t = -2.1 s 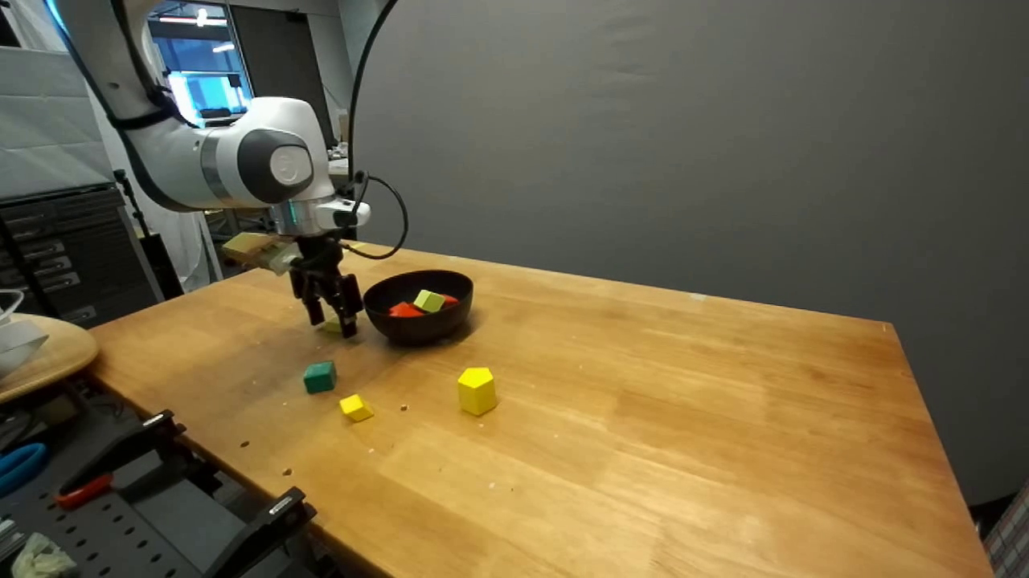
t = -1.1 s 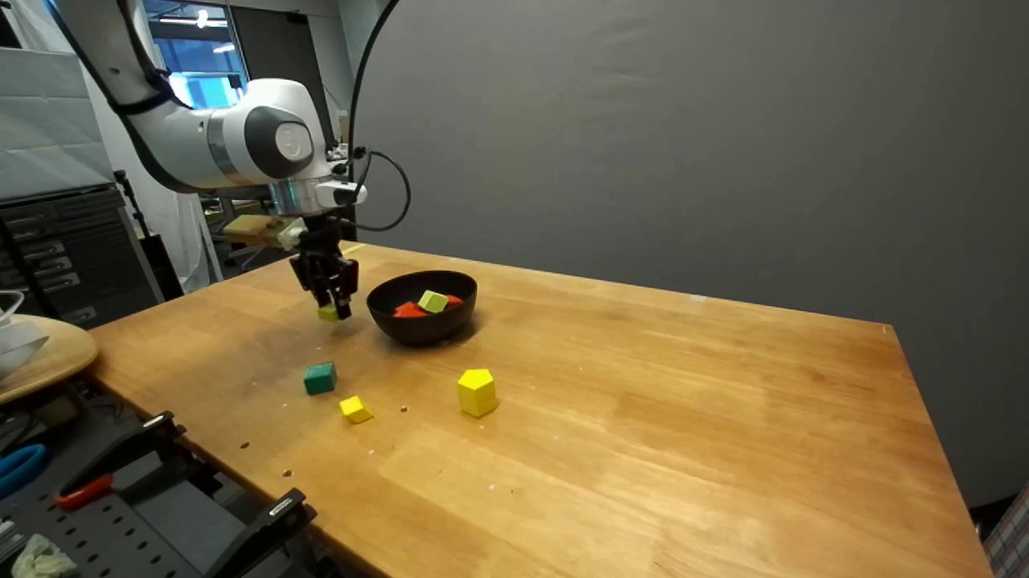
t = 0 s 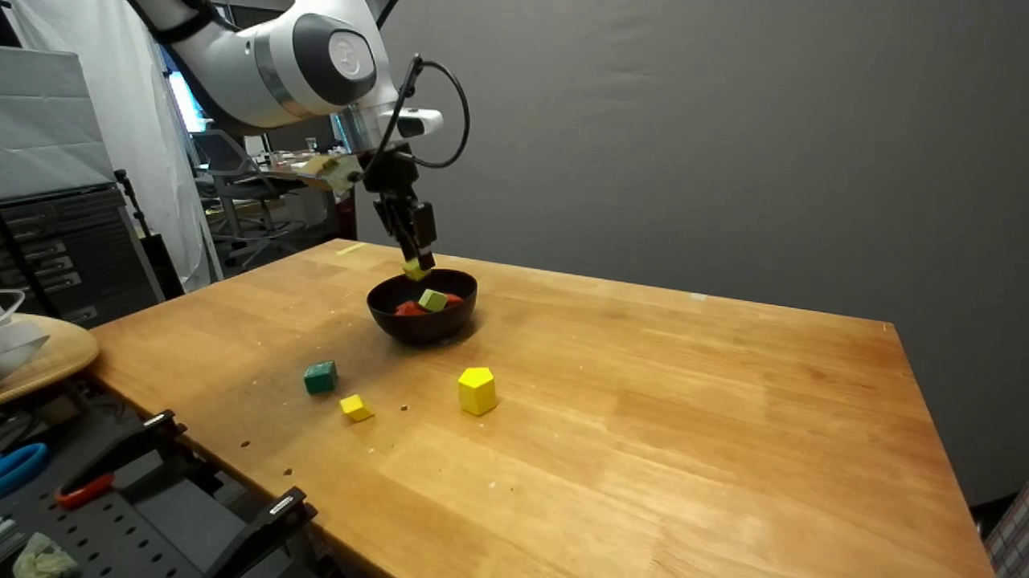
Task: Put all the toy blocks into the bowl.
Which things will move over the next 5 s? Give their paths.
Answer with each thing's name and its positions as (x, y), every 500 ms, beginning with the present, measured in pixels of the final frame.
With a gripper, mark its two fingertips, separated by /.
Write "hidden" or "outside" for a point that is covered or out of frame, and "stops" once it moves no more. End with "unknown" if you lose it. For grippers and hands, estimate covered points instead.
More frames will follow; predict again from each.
small yellow-green block: (415, 270) (408, 295) stops
teal block: (320, 377) (320, 377) (320, 377) (320, 377) (320, 377) (330, 353) (339, 329) (390, 274) (381, 274) (394, 300) (394, 300)
gripper: (429, 267)/(415, 262) (423, 270)/(400, 258) (338, 287)/(333, 269) (307, 351)/(307, 317) (318, 386)/(309, 355) (329, 383)/(323, 369) (353, 335)/(342, 325) (409, 276)/(396, 269) (393, 276)/(380, 268) (421, 265)/(394, 255) (451, 270)/(426, 262)

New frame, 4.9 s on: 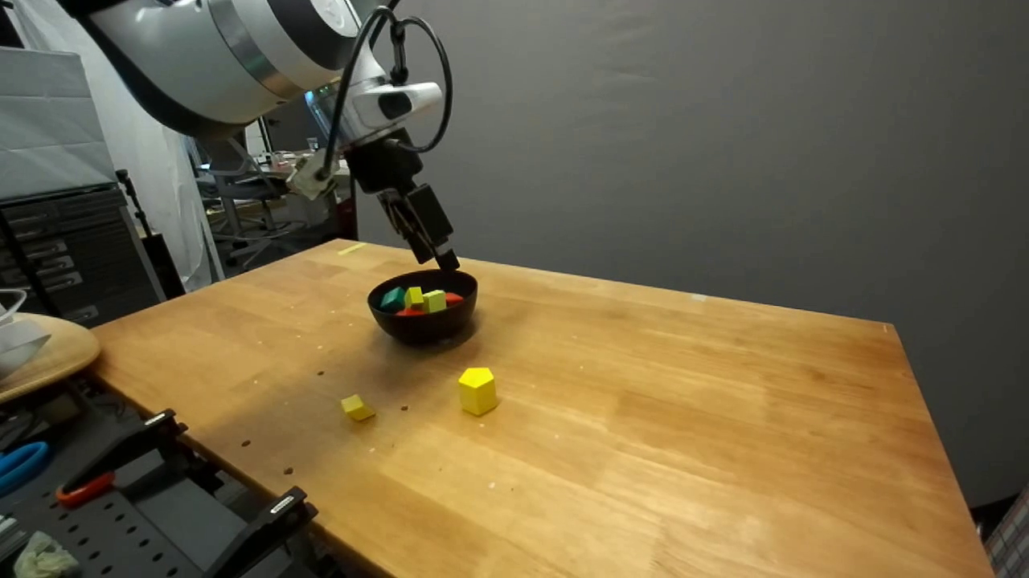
large yellow pentagonal block: (476, 390) (476, 390) (476, 390) (476, 390) (478, 387) (476, 354) (442, 234) (376, 283) (318, 327) stops
gripper: (452, 269)/(427, 261) (419, 306)/(381, 299) (414, 319)/(373, 312) (488, 356)/(446, 343) (483, 408)/(456, 386) (484, 374)/(469, 364) (446, 247)/(429, 245) (371, 261)/(356, 256) (408, 253)/(374, 243) (379, 276)/(346, 262) (324, 310)/(299, 288)

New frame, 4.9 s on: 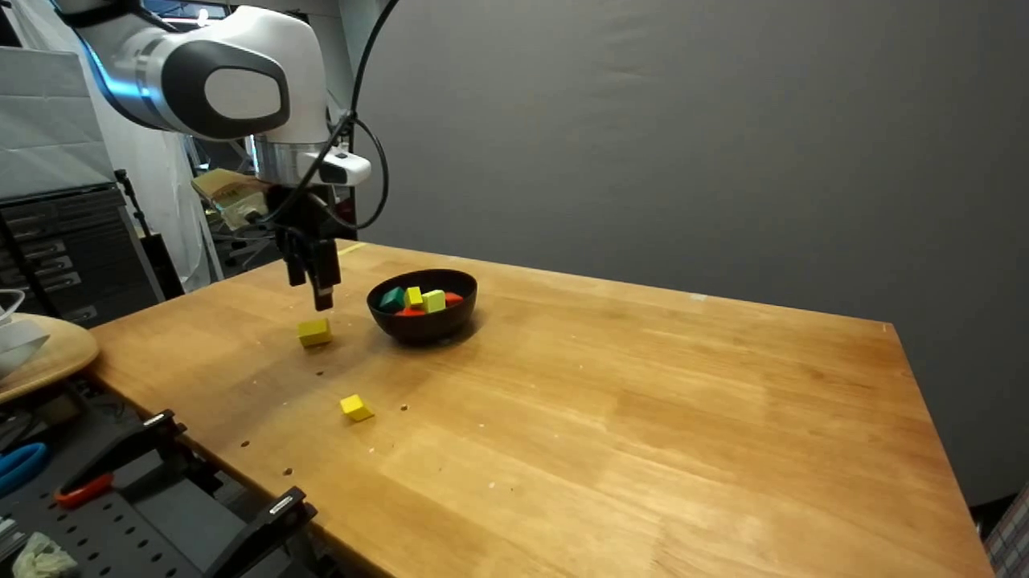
large yellow pentagonal block: (315, 332) (315, 332) (314, 331) (314, 331) (327, 295) (381, 256) (416, 274) (426, 292) stops
gripper: (325, 308)/(299, 286) (325, 314)/(299, 292) (330, 333)/(308, 310) (325, 339)/(314, 323) (336, 298)/(327, 285) (402, 238)/(391, 226) (431, 267)/(410, 248) (438, 287)/(409, 265) (390, 350)/(360, 318) (374, 405)/(344, 367) (362, 439)/(341, 411)

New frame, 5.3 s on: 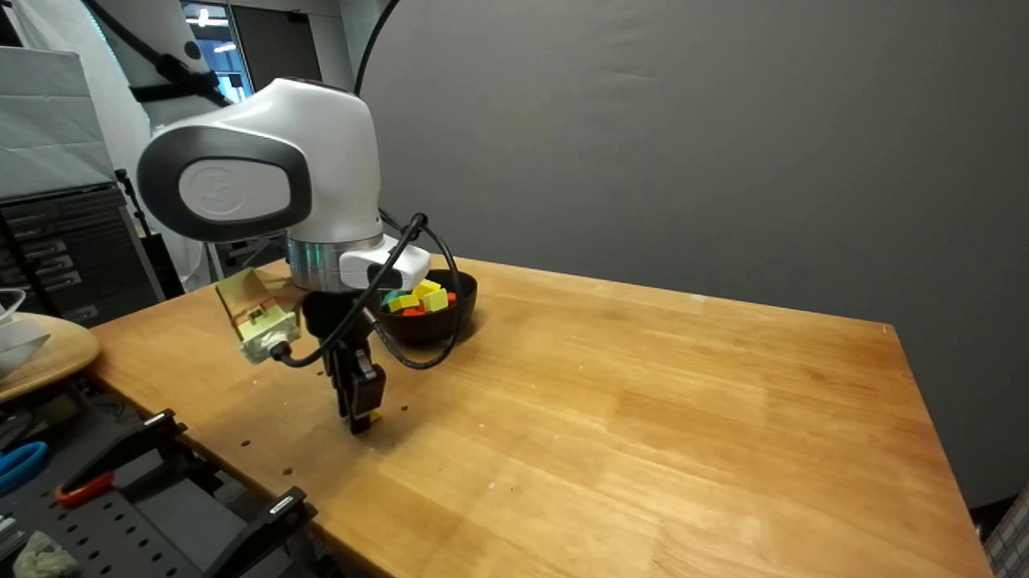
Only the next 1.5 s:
small yellow block: (365, 413) (398, 334) (423, 253) (422, 278)
gripper: (361, 430)/(350, 416) (399, 358)/(386, 350) (429, 261)/(414, 259) (404, 258)/(372, 254)

